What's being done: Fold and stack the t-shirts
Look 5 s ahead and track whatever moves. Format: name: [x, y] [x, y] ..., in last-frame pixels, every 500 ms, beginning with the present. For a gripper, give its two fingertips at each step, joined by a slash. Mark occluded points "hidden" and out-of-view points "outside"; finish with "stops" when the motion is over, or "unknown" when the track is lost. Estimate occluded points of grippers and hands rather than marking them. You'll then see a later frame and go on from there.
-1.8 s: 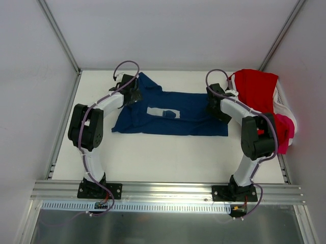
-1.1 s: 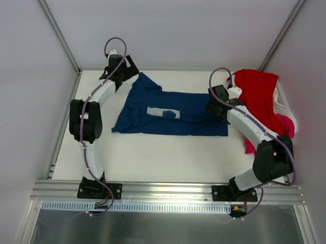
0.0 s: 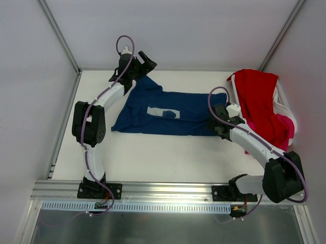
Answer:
robot's left gripper: [145, 72]/[155, 64] [147, 85]/[156, 77] [147, 89]/[156, 81] [150, 89]/[158, 80] [150, 89]/[156, 83] [152, 87]/[152, 87] [148, 89]/[148, 89] [141, 91]/[141, 91] [137, 92]/[137, 92] stops
robot's right gripper: [212, 127]/[228, 135] [213, 127]/[229, 135] [214, 129]/[230, 136] [215, 130]/[231, 137] [215, 131]/[231, 138] [215, 132]/[231, 138] [207, 107]/[223, 112] [206, 100]/[220, 104] [213, 85]/[227, 91] [213, 91]/[225, 97] [212, 90]/[223, 97]

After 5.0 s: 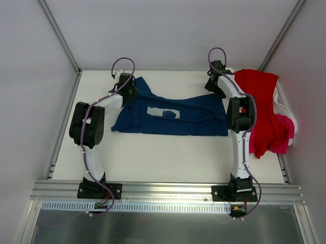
dark blue t-shirt: [168, 113] [168, 112] [168, 112] [168, 112] [168, 111] [167, 111] [166, 115] [166, 118] [166, 120] stops
robot's left gripper: [136, 93]/[136, 93] [136, 93]/[136, 93] [135, 94]/[135, 94] [135, 93]/[135, 93] [129, 82]/[129, 82] [127, 88]/[127, 88] [124, 97]/[124, 97] [124, 108]/[124, 108] [124, 118]/[124, 118] [114, 136]/[130, 131] [114, 132]/[129, 125]
robot's right gripper: [212, 90]/[223, 97] [216, 92]/[220, 95] [219, 93]/[219, 93] [215, 91]/[215, 91] [214, 86]/[214, 86] [221, 93]/[221, 93] [224, 101]/[224, 101] [224, 115]/[224, 115] [224, 123]/[224, 123] [218, 120]/[232, 128] [221, 113]/[237, 122]

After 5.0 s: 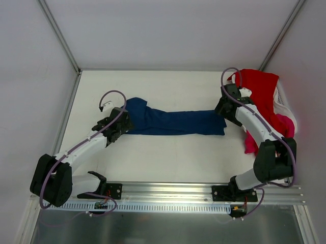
dark blue t-shirt: [168, 121] [168, 121] [168, 121] [171, 113] [174, 105] [174, 103] stops
robot's left gripper: [114, 132]/[129, 125] [120, 134]/[131, 128] [126, 126]/[126, 126] [127, 103]/[127, 103] [147, 79]/[147, 79] [147, 63]/[158, 58] [137, 88]/[151, 82] [164, 128]/[179, 123] [177, 124]/[191, 118] [184, 120]/[187, 118] [184, 120]/[184, 120]
robot's right gripper: [221, 113]/[237, 122] [223, 111]/[239, 121] [224, 116]/[241, 125] [225, 117]/[241, 126] [226, 117]/[243, 127] [223, 123]/[240, 131] [218, 125]/[235, 132] [221, 128]/[238, 136] [223, 130]/[241, 138] stops

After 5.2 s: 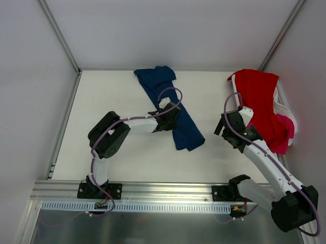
dark blue t-shirt: [170, 106] [161, 114] [154, 117] stops
robot's left gripper: [176, 126]/[176, 126] [150, 139]/[150, 139] [128, 142]/[144, 140] [126, 147]/[142, 144] [132, 163]/[144, 160] [138, 167]/[151, 164] [137, 166]/[148, 163] [136, 165]/[147, 162] [137, 164]/[144, 161] [139, 163]/[144, 161] [144, 160]/[148, 158]
robot's right gripper: [221, 130]/[238, 138] [212, 131]/[229, 138] [203, 135]/[220, 141] [169, 144]/[186, 145] [155, 153]/[169, 155] [153, 160]/[163, 161] [159, 161]/[162, 162] [162, 162]/[162, 162] [162, 161]/[162, 161] [166, 157]/[166, 157] [164, 157]/[164, 157]

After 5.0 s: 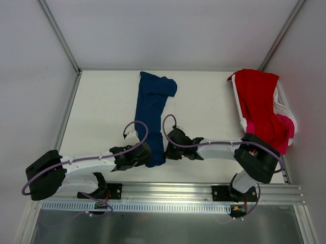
dark blue t-shirt: [152, 117] [152, 117] [155, 117] [155, 113] [154, 108] [154, 103] stops
robot's left gripper: [143, 160]/[148, 158] [148, 158]/[148, 158] [149, 158]/[149, 158] [151, 146]/[151, 146] [139, 129]/[139, 129] [139, 110]/[139, 110] [143, 103]/[143, 103] [131, 99]/[147, 95] [124, 119]/[139, 112] [132, 135]/[145, 128] [136, 133]/[147, 125]
robot's right gripper: [164, 157]/[164, 157] [164, 157]/[164, 157] [171, 154]/[171, 154] [169, 144]/[169, 144] [163, 126]/[163, 126] [163, 105]/[163, 105] [163, 102]/[167, 103] [161, 105]/[177, 107] [163, 112]/[180, 115] [153, 126]/[166, 131] [158, 127]/[163, 129]

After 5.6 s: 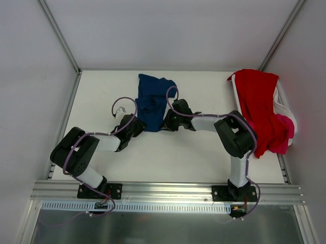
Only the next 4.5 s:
dark blue t-shirt: [154, 102] [158, 106] [161, 110] [164, 114] [164, 113] [165, 111] [165, 109] stops
robot's left gripper: [141, 128]/[145, 125] [145, 126]/[145, 126] [149, 134]/[149, 134] [149, 125]/[150, 124] [152, 107]/[152, 106] [154, 97]/[155, 97] [152, 97]/[158, 95] [141, 96]/[154, 89] [132, 110]/[146, 103] [146, 121]/[157, 113]
robot's right gripper: [160, 128]/[161, 128] [162, 129]/[162, 129] [168, 137]/[168, 137] [171, 132]/[171, 132] [172, 115]/[172, 115] [173, 103]/[173, 103] [170, 101]/[184, 106] [177, 106]/[192, 112] [184, 109]/[201, 115] [192, 123]/[209, 128]

